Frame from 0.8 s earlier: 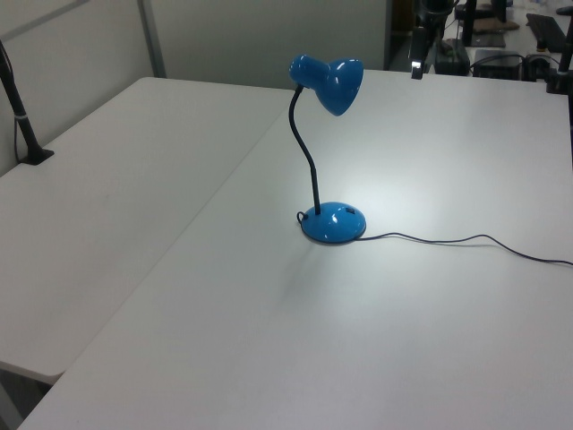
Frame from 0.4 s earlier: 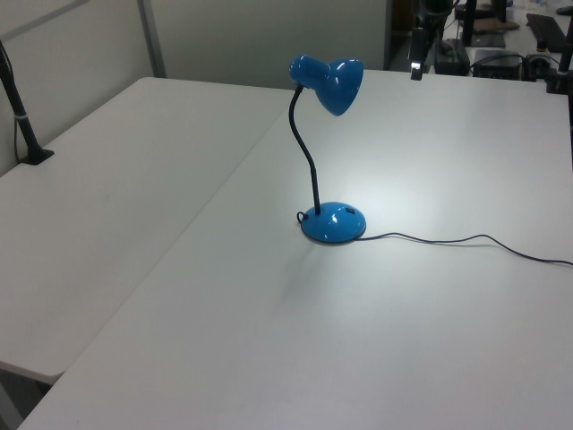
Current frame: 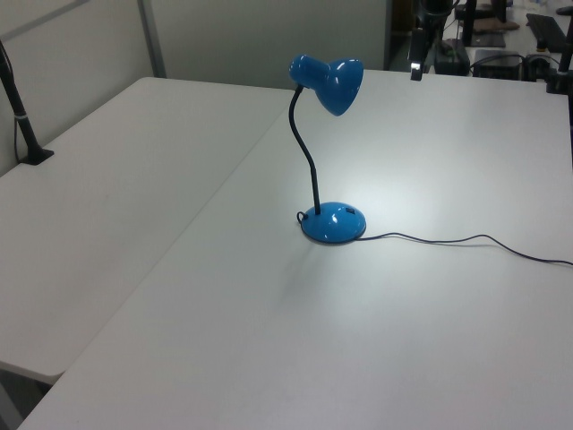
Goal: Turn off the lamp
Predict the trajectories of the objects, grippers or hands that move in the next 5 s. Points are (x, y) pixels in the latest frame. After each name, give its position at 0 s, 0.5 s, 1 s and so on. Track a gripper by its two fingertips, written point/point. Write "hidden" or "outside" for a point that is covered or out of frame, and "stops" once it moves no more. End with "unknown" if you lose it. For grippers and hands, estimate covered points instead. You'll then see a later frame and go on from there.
gripper: (429, 65)/(417, 80) (425, 68)/(422, 84) (414, 108)/(417, 124) (388, 159)/(388, 159) (365, 191)/(365, 191) (354, 208)/(354, 208) (354, 210)/(354, 211) (354, 211)/(354, 211) (366, 219)/(366, 219) (395, 209)/(394, 212) (428, 116)/(421, 132)

